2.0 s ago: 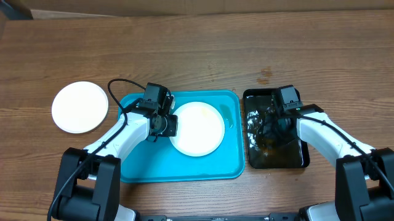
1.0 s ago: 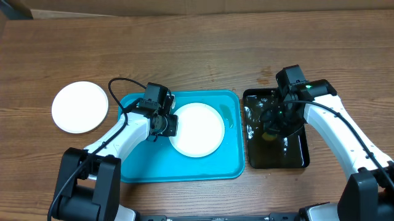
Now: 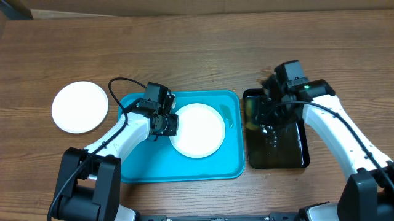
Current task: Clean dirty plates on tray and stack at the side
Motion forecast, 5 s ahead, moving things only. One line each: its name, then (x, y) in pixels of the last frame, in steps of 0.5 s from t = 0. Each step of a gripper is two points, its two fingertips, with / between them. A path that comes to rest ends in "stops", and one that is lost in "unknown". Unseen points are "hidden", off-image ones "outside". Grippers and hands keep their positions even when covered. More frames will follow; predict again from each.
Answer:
green and yellow sponge: (252, 115) (210, 123) (208, 121) (209, 121) (209, 122) (209, 121) (206, 117) (200, 116) (189, 115) (204, 121) (257, 109)
robot's right gripper: (249, 118)/(250, 118) (205, 130)/(205, 130) (205, 126)/(205, 126) (209, 126)/(209, 126) (209, 129)/(210, 129) (208, 123)/(209, 123) (204, 119)/(204, 119) (197, 117)/(198, 117) (187, 119)/(188, 119) (204, 124)/(204, 124) (258, 113)/(258, 113)

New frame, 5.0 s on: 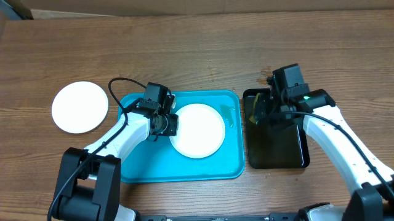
white plate: (198, 131) (198, 131) (197, 132) (198, 131) (199, 133) (201, 130) (203, 127) (211, 118) (235, 113) (253, 107) (268, 105)
green and yellow sponge: (257, 109) (269, 125) (272, 128) stops
robot's left gripper: (171, 127)/(171, 127) (171, 127)/(171, 127) (171, 128)/(171, 128) (169, 125)/(173, 125) (171, 131)/(172, 131) (175, 131)/(175, 131) (177, 130)/(177, 130) (180, 112)/(180, 112) (209, 105)/(209, 105) (223, 97)/(223, 97) (239, 94)/(239, 94)
robot's right gripper: (258, 113)/(258, 113) (268, 128)/(271, 129) (267, 108)/(296, 116) (275, 103)/(305, 112) (275, 103)/(305, 112) (275, 103)/(305, 112) (274, 98)/(304, 107) (330, 90)/(352, 112) (373, 104)/(390, 132) stops

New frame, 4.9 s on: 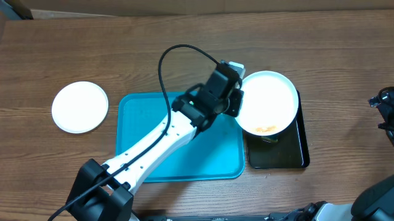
white plate: (267, 103) (276, 112) (287, 118) (289, 115) (295, 112) (296, 112) (301, 117) (234, 83) (110, 82) (75, 96) (79, 106)
robot's left gripper: (236, 94)/(236, 94) (250, 98)/(250, 98) (262, 105)/(262, 105) (268, 104)/(268, 104) (274, 103)/(274, 103) (275, 103)/(275, 103) (275, 100)/(275, 100) (214, 75)/(214, 75) (78, 93)/(78, 93) (51, 117)/(51, 117) (64, 114)/(73, 96)

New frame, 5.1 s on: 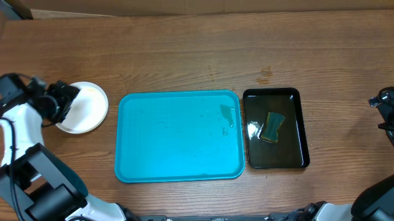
robot's left gripper: (72, 104)/(82, 87) (101, 92)/(123, 77) (105, 91)/(128, 78) stops
robot's right gripper: (373, 103)/(389, 132) (373, 103)/(389, 132) (369, 102)/(386, 130) (316, 76)/(343, 94) (315, 100)/(350, 102) (326, 115)/(361, 109) (299, 121)/(329, 115) (283, 127)/(312, 123) stops

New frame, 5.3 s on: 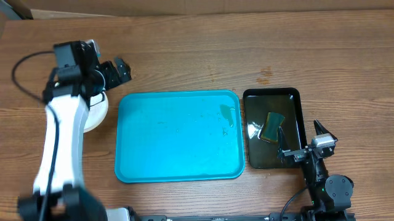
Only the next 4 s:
robot's left gripper: (102, 78)/(128, 67) (83, 69)/(122, 65) (110, 128)/(142, 127) (100, 121)/(135, 123) (100, 125)/(131, 121) (107, 132)/(136, 127) stops

